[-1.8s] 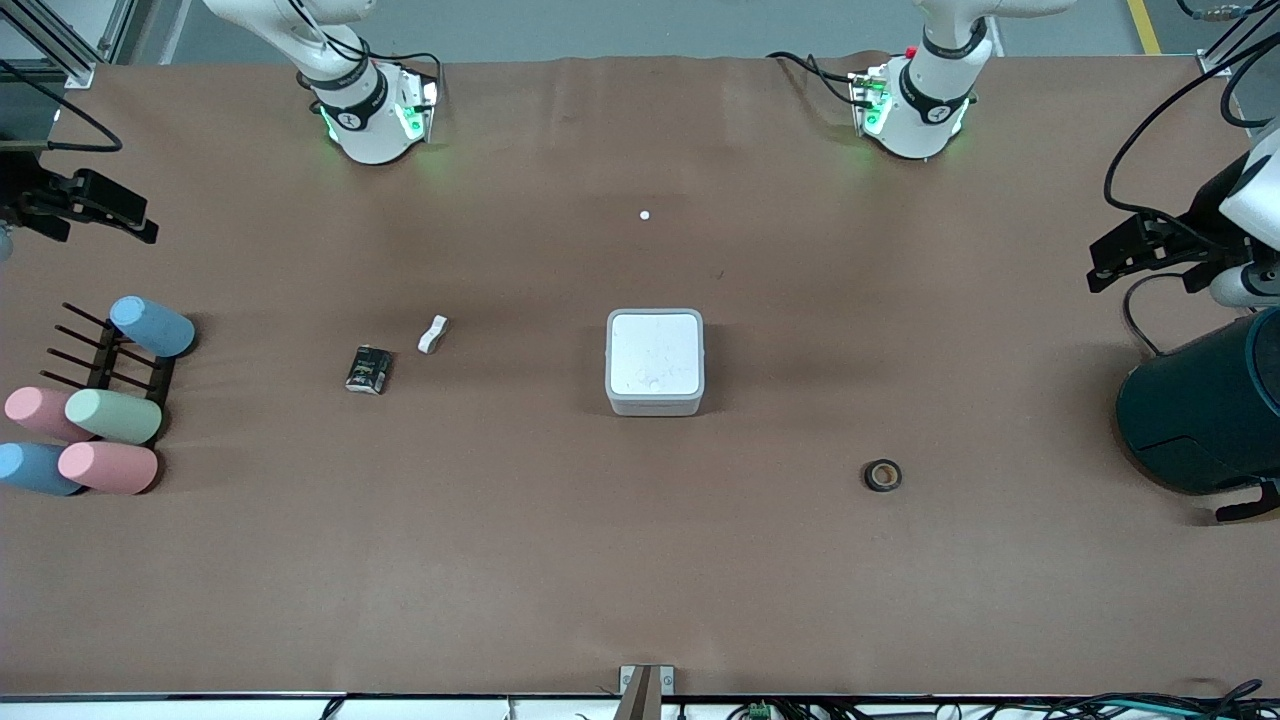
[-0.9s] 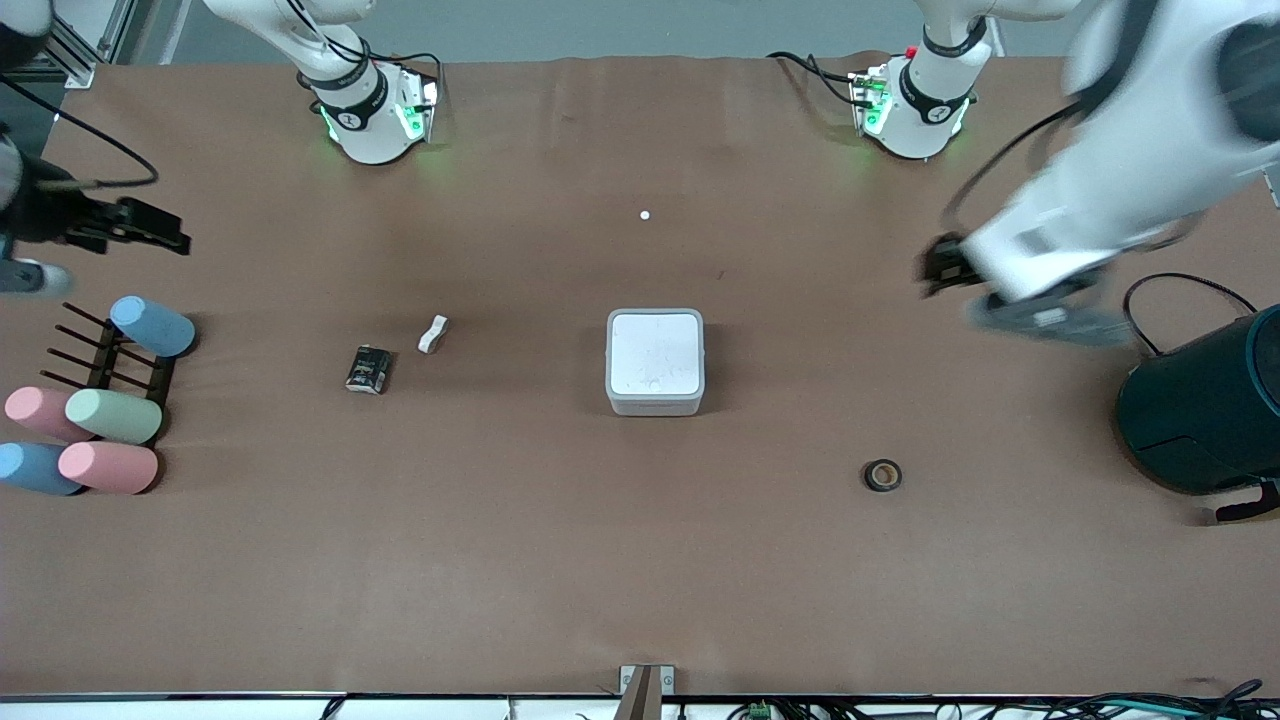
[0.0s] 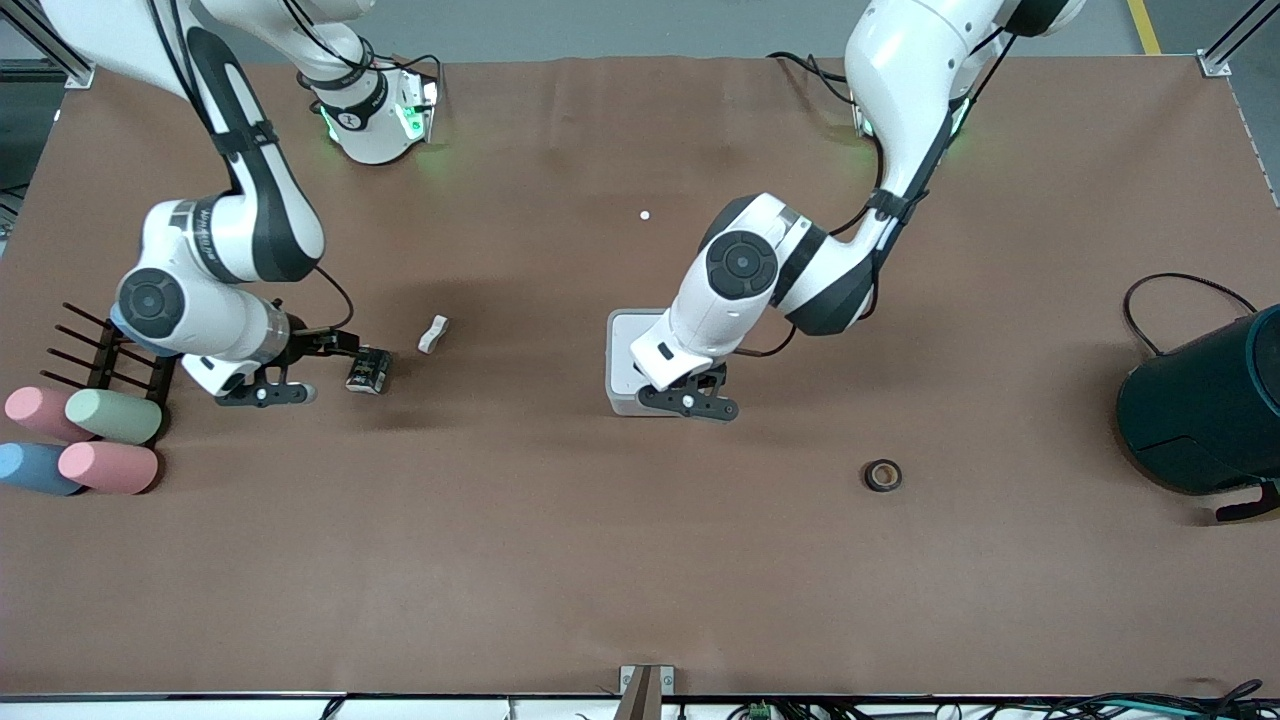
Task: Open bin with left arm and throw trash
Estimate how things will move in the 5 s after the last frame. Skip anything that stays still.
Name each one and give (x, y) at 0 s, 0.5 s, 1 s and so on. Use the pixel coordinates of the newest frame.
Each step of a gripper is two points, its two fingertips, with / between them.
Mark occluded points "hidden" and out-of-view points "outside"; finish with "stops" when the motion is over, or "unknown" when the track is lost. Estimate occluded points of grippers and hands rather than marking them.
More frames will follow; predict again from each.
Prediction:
small black carton: (368, 370) (368, 370) (368, 370) (368, 370) (365, 370) (382, 370) (430, 369) (544, 366) (631, 363) (627, 369) (625, 373)
robot's left gripper: (666, 387)/(666, 387) (658, 393)/(659, 393) (700, 393)/(702, 393) (839, 425)/(866, 433) (869, 452)/(922, 478) (869, 456)/(919, 481) (860, 459)/(909, 482) (872, 469)/(903, 484) (868, 470)/(897, 483) (841, 453)/(871, 463) (798, 434)/(829, 441)
robot's right gripper: (297, 354)/(351, 351) (318, 356)/(367, 361) (345, 355)/(391, 361) (349, 358)/(394, 364) (360, 363)/(390, 368) (364, 359)/(379, 363) (429, 362)/(445, 372) (583, 355)/(598, 368) (643, 350)/(657, 361) (629, 361)/(643, 373) (616, 350)/(653, 381)

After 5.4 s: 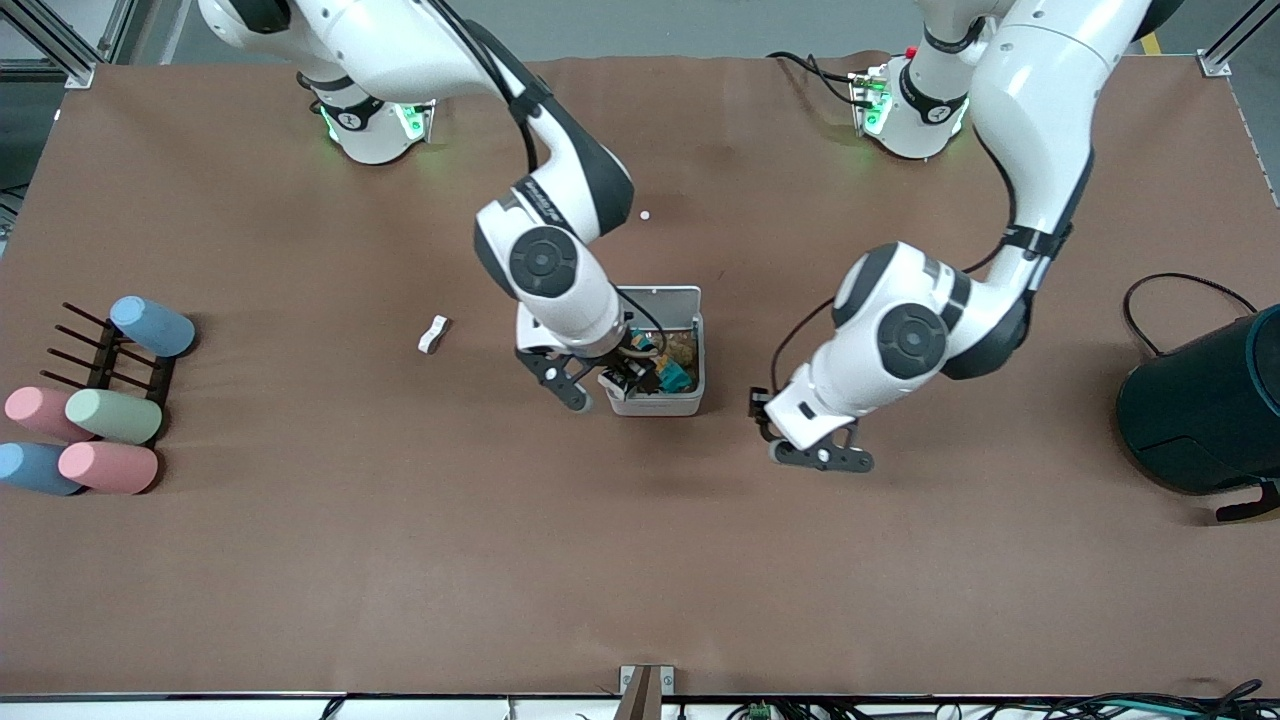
crumpled white scrap: (432, 334) hidden (432, 334) (432, 334) (432, 334) (432, 334) (431, 334) (427, 334) (423, 335) (443, 350) (537, 366)
robot's left gripper: (760, 418)/(791, 422) (694, 384)/(726, 386) (680, 376)/(711, 376) (673, 374)/(703, 374) (671, 374)/(705, 374) (665, 375)/(721, 374) (692, 379)/(751, 375) (721, 374)/(784, 367) (902, 373)/(973, 361) (1016, 307)/(1099, 299) (1093, 280)/(1181, 279)
robot's right gripper: (605, 347)/(646, 383) (486, 345)/(526, 391) (371, 343)/(415, 381) (369, 340)/(412, 366) (392, 329)/(436, 351) (400, 324)/(442, 343) (417, 328)/(434, 336) (423, 331)/(428, 333) (424, 334)/(426, 335) (434, 353)/(436, 355) (544, 371)/(546, 373)

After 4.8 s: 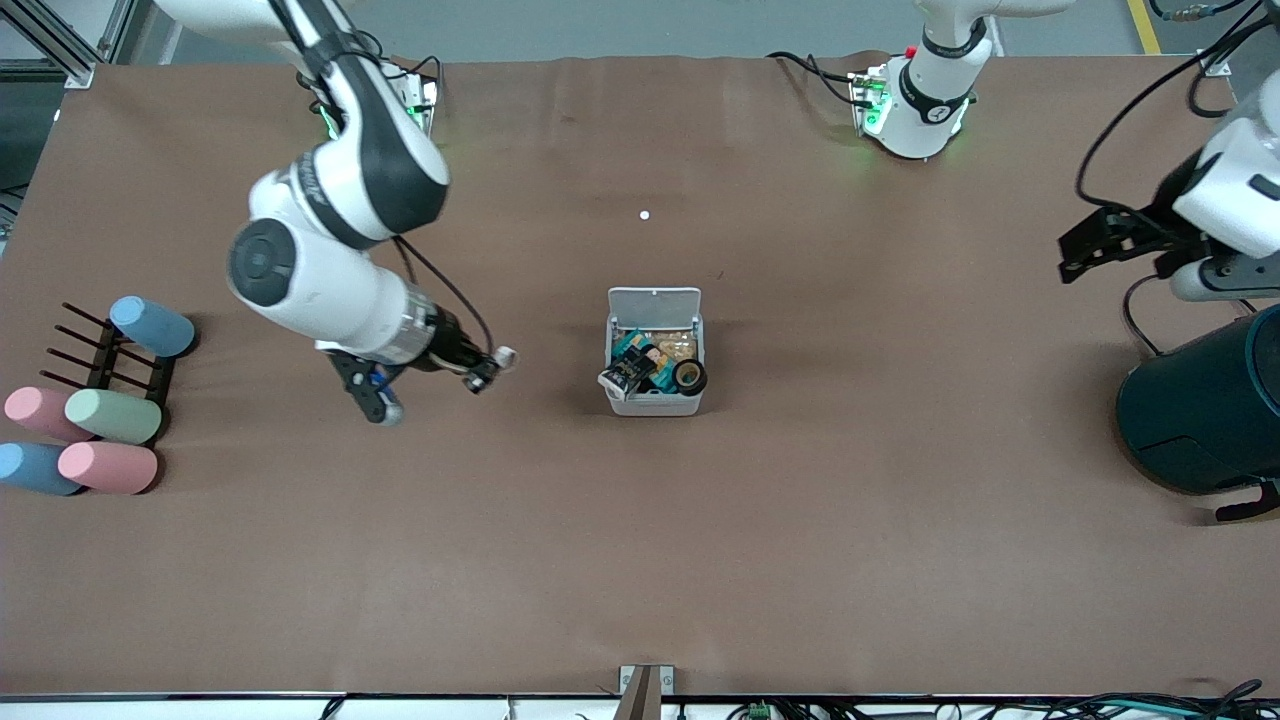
crumpled white scrap: (494, 362) (587, 370) (625, 350) stops
robot's left gripper: (1065, 277)/(1152, 273) (1097, 281)/(1185, 281) (1103, 282)/(1190, 280) stops
robot's right gripper: (492, 366)/(494, 368) (587, 371)/(589, 373) (622, 349)/(625, 352) (625, 347)/(629, 351) (630, 341)/(636, 348) (623, 336)/(640, 358) (611, 334)/(635, 366) (463, 327)/(489, 364) (268, 297)/(302, 330) (77, 236)/(132, 256) (3, 204)/(88, 203)

